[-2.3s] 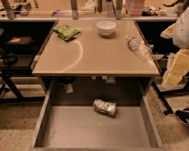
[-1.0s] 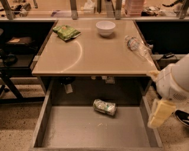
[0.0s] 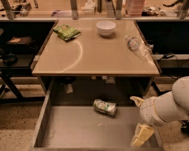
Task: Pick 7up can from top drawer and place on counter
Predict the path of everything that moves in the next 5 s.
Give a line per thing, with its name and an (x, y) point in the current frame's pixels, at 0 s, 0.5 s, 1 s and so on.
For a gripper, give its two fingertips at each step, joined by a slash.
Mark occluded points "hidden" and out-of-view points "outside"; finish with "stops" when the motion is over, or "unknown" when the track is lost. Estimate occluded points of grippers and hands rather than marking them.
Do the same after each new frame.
crumpled silver-green 7up can: (105, 107) (105, 107) (105, 107) (105, 107) (105, 107) (105, 107) (105, 107) (105, 107) (105, 107) (105, 108) (107, 102)
robot gripper with yellow fingers: (130, 98)/(133, 145) (127, 94)/(128, 139) (121, 88)/(119, 127) (115, 90)/(110, 126) (110, 93)/(101, 128) (112, 92)/(101, 125) (111, 93)/(101, 122) (109, 96)/(101, 118) (107, 99)/(101, 114) (105, 101)/(102, 112) (108, 96)/(105, 107)

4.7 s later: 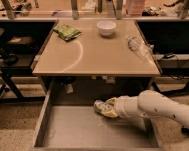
crumpled silver-green 7up can: (105, 108) (111, 98) (121, 83) (126, 74) (122, 61) (112, 48) (104, 42) (99, 40) (95, 39) (93, 42) (93, 42)
robot gripper with yellow fingers: (105, 102)/(102, 113) (112, 91)/(108, 103) (123, 77)/(119, 89) (127, 67)/(123, 80) (124, 54)/(120, 68) (113, 41)/(110, 54) (104, 35)/(102, 47) (99, 32)/(97, 44) (95, 32)/(93, 42) (94, 34)/(92, 45) (93, 35)/(91, 45)

